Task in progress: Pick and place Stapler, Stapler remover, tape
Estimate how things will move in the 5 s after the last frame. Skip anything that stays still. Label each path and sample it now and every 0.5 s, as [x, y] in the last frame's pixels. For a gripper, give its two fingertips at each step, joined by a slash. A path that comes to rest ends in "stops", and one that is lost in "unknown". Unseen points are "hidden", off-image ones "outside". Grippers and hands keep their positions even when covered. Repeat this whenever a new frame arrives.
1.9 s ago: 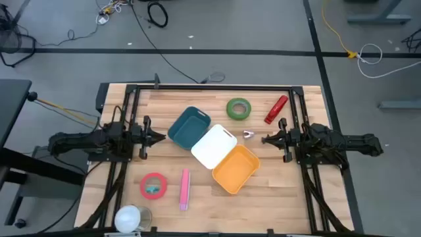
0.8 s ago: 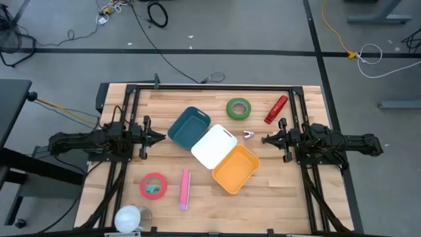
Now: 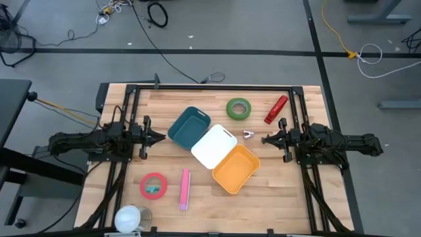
robot's right gripper: [264, 141]/[264, 140] [264, 141]/[264, 140] [264, 141]/[264, 140] [264, 141]/[264, 140] [264, 141]/[264, 140] [264, 141]/[264, 140] [264, 140]/[264, 139] [271, 133]/[271, 132] [283, 124]/[282, 123] [299, 106]/[299, 105] [310, 92]/[310, 91]

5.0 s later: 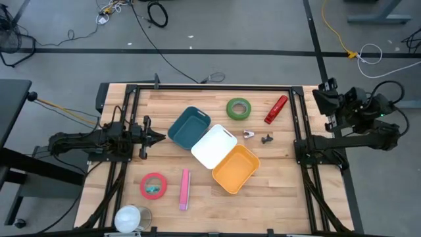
robot's right gripper: [310, 92]/[310, 91] [306, 91]/[305, 90] [300, 95]/[299, 94] [297, 97]/[297, 96] [291, 102]/[291, 101] [280, 103]/[280, 102] [275, 100]/[276, 100] [274, 90]/[275, 89] [269, 91]/[269, 90] [275, 97]/[281, 97] [273, 98]/[284, 99]

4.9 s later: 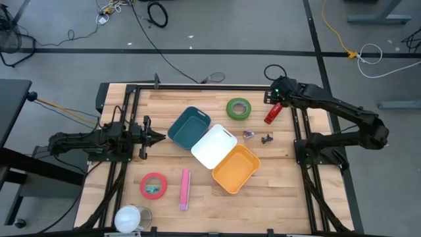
red stapler: [276, 109] [276, 109] [276, 109] [276, 109] [276, 109] [276, 109] [276, 110] [276, 109] [275, 104] [273, 98] [263, 101]
robot's right gripper: [273, 97]/[284, 99] [272, 97]/[284, 100] [277, 100]/[288, 105] [273, 106]/[283, 113] [270, 109]/[280, 115] [269, 109]/[278, 115] [271, 110]/[276, 114] [272, 112]/[276, 115] [272, 110]/[276, 112] [273, 102]/[277, 105] [260, 93]/[263, 94]

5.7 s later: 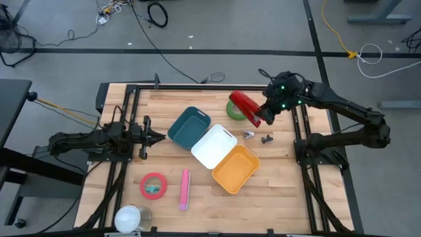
red stapler: [245, 108] [243, 132] [241, 157] [236, 164] [234, 168] [232, 170] [230, 169] [229, 169] [232, 171] [236, 174] [238, 175]
robot's right gripper: [254, 115]/[256, 112] [256, 139]/[254, 134] [253, 153]/[249, 148] [249, 158]/[245, 154] [247, 161]/[242, 157] [243, 162]/[239, 158] [241, 162]/[237, 158] [239, 163]/[235, 159] [239, 163]/[235, 159] [239, 163]/[233, 156] [240, 164]/[232, 155]

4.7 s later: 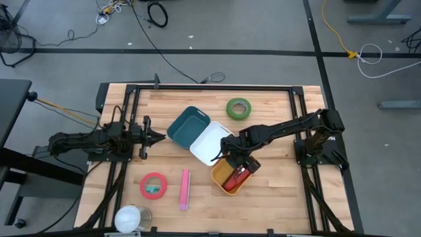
robot's right gripper: [240, 164]/[233, 155] [240, 161]/[233, 152] [240, 149]/[235, 139] [242, 146]/[237, 136] [251, 140]/[248, 129] [251, 135]/[249, 124] [254, 137]/[252, 127] [252, 138]/[250, 127] [252, 140]/[249, 127] [247, 140]/[244, 127] [246, 137]/[244, 125]

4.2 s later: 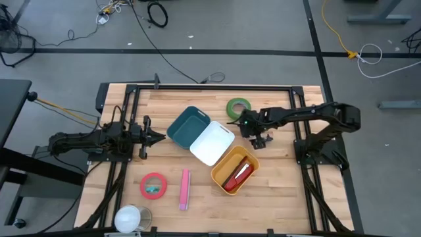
pink staple remover: hidden hidden hidden hidden hidden hidden hidden [229, 121] [224, 123] [222, 127] [219, 131]
robot's right gripper: [250, 140]/[247, 127] [246, 139]/[244, 126] [246, 137]/[245, 125] [246, 136]/[245, 127] [246, 135]/[246, 128] [246, 135]/[246, 129] [240, 127]/[240, 121] [230, 123]/[229, 117] [222, 127]/[222, 120] [220, 130]/[220, 123] [218, 134]/[217, 128]

